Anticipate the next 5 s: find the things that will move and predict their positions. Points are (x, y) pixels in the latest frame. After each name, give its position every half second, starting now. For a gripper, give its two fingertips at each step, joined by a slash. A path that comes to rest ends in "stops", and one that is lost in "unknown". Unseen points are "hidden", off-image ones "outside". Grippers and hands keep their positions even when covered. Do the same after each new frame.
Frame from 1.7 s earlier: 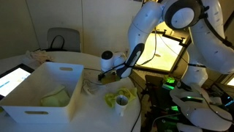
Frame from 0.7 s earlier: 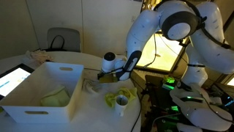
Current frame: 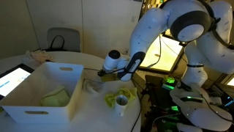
white towel: (94, 85) (93, 82) (93, 80) (93, 78) (94, 79) (98, 92) (101, 105) (100, 119) (99, 123) stops
gripper: (103, 77)/(103, 77) (102, 71)/(102, 71) (99, 65)/(98, 65) (96, 58)/(95, 58) (94, 57)/(94, 57) (97, 67)/(97, 68) (100, 83)/(100, 83) (103, 87)/(100, 93) (112, 85)/(107, 99) (123, 98)/(122, 114) (130, 114)/outside

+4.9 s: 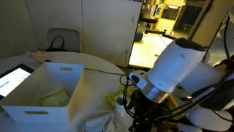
white towel: (99, 123) (98, 122) (97, 121) (98, 123) (98, 123) (98, 124) (98, 124) (98, 124) (98, 124) (97, 123) (94, 119)
gripper: (128, 109)/(130, 129) (130, 127)/outside (119, 127)/outside (116, 122)/outside (117, 126)/outside (117, 124)/outside (115, 123)/outside (114, 123)/outside (113, 127)/(113, 130) (110, 123)/(110, 123) (105, 108)/(105, 108)

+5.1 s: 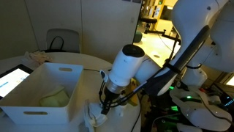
white towel: (94, 117) (95, 112) (96, 103) (91, 89) (82, 71) (73, 58) (63, 54) (57, 51) (50, 51) (54, 69) (58, 87)
gripper: (104, 106)/(104, 106) (102, 92)/(102, 92) (100, 79)/(100, 79) (93, 64)/(93, 64) (81, 41)/(81, 41) (65, 26)/(65, 26) (50, 15)/(50, 15) (46, 10)/(46, 10) (39, 9)/(39, 9) (48, 38)/(42, 36) (64, 48)/(47, 47)

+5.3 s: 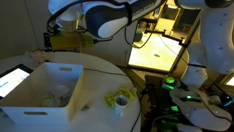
gripper: (74, 48)/(55, 50) (95, 57)/(83, 64) (104, 73)/(98, 84) (102, 85)/(100, 98) (99, 96)/(100, 109) (92, 100)/(94, 114) (86, 108)/(87, 123) (83, 108)/(84, 123) (83, 101)/(82, 115) (83, 98)/(82, 111) (86, 97)/(83, 108)

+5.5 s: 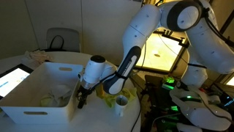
small crumpled gray wrapper: (85, 108) (85, 108) (85, 108) (85, 108) (85, 108) (85, 108) (85, 108) (85, 108) (83, 109) (85, 111) (94, 109)
gripper: (84, 96)/(80, 107) (84, 96)/(81, 108) (86, 99)/(84, 111) (86, 100)/(83, 112) (84, 96)/(80, 107) (85, 97)/(81, 109) (84, 101)/(81, 111) (84, 101)/(81, 109) (83, 104)/(82, 106) (84, 105)/(84, 107) (92, 105)/(92, 107)

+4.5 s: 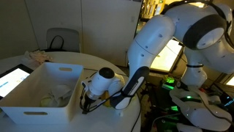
small crumpled gray wrapper: (85, 111) (94, 108) (102, 100) (114, 96) (123, 99) (124, 101) (122, 101) (122, 103) hidden hidden hidden
gripper: (85, 106)/(84, 107) (93, 104)/(93, 106) (101, 93)/(101, 95) (113, 89)/(113, 91) (121, 92)/(121, 94) (121, 94)/(122, 96) (120, 94)/(120, 96) (119, 94)/(119, 96) (119, 94)/(119, 97) (118, 89)/(119, 100) (119, 82)/(119, 94)

